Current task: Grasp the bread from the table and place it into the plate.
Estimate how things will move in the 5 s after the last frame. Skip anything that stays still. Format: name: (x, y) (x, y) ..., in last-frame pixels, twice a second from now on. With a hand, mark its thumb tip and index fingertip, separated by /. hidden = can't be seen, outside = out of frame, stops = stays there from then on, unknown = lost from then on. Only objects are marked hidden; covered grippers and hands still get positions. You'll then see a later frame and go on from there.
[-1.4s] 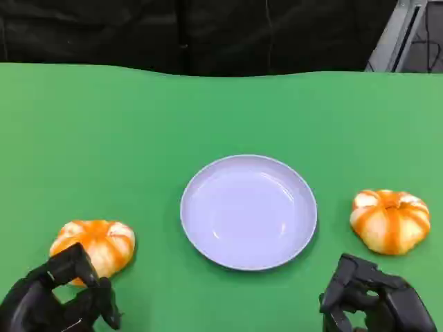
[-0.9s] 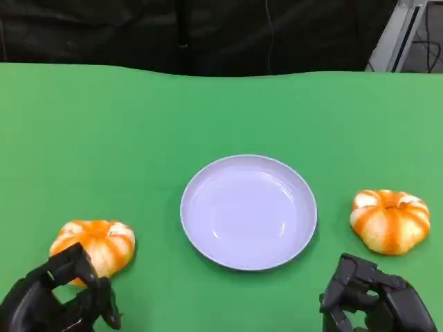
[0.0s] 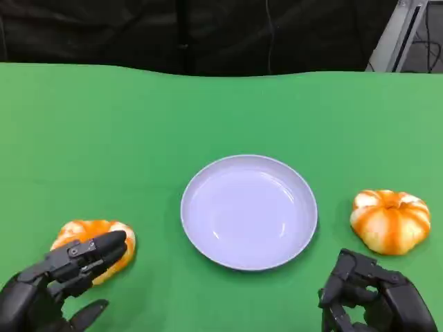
orange-striped bread roll: (93, 252) (93, 252) (93, 252) (93, 251) (94, 251) (96, 247) (102, 234) (112, 220) (148, 197) (201, 183) (218, 179)
left robot hand: (107, 302)/(125, 236) (107, 299)/(119, 229) (108, 296)/(114, 221) (109, 293)/(112, 219) (111, 290)/(112, 221) (112, 275)/(114, 223) (118, 255)/(118, 216) (128, 241)/(127, 203) (159, 220)/(162, 182) (212, 207)/(216, 169) (229, 203)/(234, 165)

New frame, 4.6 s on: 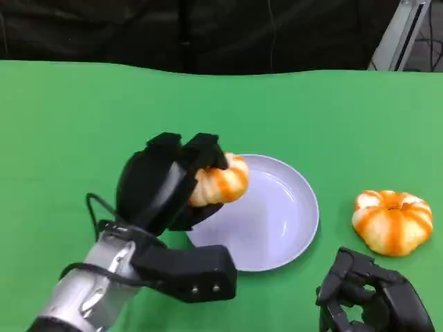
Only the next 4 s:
orange-striped bread roll: (211, 181) (220, 179) (242, 194) (252, 230) (250, 233) stops
left robot hand: (222, 205)/(226, 167) (231, 202)/(236, 165) (251, 218)/(260, 180) (239, 241)/(268, 182) (248, 235)/(261, 158) (232, 234)/(237, 178) (154, 324)/(152, 263) (120, 331)/(118, 284) (122, 331)/(120, 277)

